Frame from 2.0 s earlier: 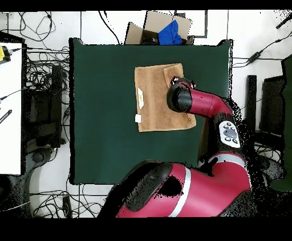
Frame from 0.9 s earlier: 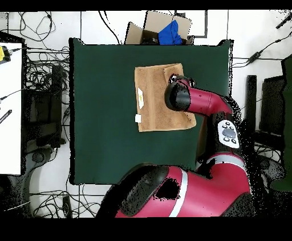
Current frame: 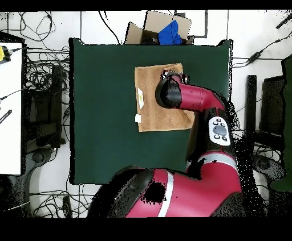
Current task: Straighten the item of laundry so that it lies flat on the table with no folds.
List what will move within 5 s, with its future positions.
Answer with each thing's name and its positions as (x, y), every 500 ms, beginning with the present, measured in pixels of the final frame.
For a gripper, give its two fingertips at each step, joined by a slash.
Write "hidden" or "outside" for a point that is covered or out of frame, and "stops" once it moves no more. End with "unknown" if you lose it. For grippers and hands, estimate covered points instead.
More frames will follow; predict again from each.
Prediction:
gripper: (172, 71)/(181, 73) (171, 73)/(179, 75) (170, 74)/(178, 76) (170, 74)/(178, 76) (170, 71)/(178, 73) (169, 70)/(177, 72) (164, 71)/(173, 74) (161, 70)/(169, 73) (161, 70)/(169, 73) (161, 70)/(168, 73) (165, 72)/(165, 72)

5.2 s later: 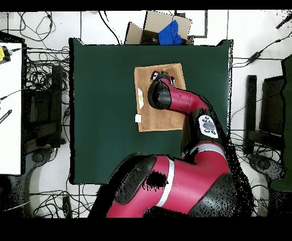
gripper: (165, 72)/(165, 72) (164, 71)/(165, 72) (160, 70)/(168, 73) (160, 70)/(168, 73) (158, 70)/(166, 72) (157, 70)/(165, 72) (157, 70)/(165, 72) (161, 72)/(161, 72) (161, 72)/(161, 72) (156, 71)/(165, 73) (157, 73)/(165, 74)

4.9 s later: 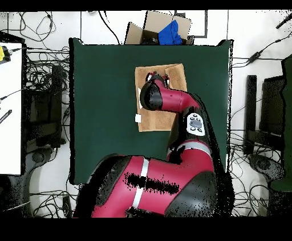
gripper: (157, 72)/(165, 74) (155, 77)/(164, 78) (157, 84)/(166, 86) (158, 88)/(167, 90) (158, 88)/(166, 90) (158, 88)/(166, 90) (158, 88)/(166, 90) (158, 88)/(166, 90) (158, 88)/(167, 90) (162, 87)/(170, 89) (172, 87)/(180, 89)

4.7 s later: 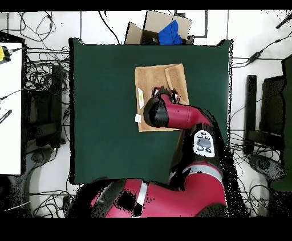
gripper: (165, 87)/(174, 88) (176, 87)/(185, 89) (188, 87)/(196, 89) (187, 86)/(196, 88) (183, 81)/(192, 83) (181, 75)/(190, 77) (182, 74)/(191, 76) (182, 74)/(191, 76) (181, 71)/(190, 74) (175, 66)/(184, 68) (172, 63)/(181, 65)

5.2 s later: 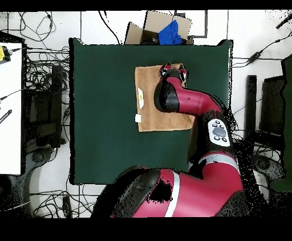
gripper: (172, 62)/(180, 64) (171, 64)/(179, 66) (169, 64)/(177, 67) (167, 60)/(175, 62) (165, 58)/(173, 61) (161, 61)/(169, 64) (154, 64)/(162, 66) (153, 66)/(162, 68) (157, 64)/(166, 66) stops

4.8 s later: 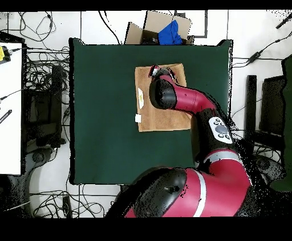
gripper: (158, 65)/(167, 67) (158, 66)/(166, 68) (161, 69)/(169, 71) (167, 71)/(175, 73) (170, 73)/(178, 76) (169, 75)/(177, 78) (170, 77)/(178, 80) (174, 82)/(182, 84) (172, 81)/(179, 83) (166, 78)/(174, 80) (165, 78)/(173, 80)

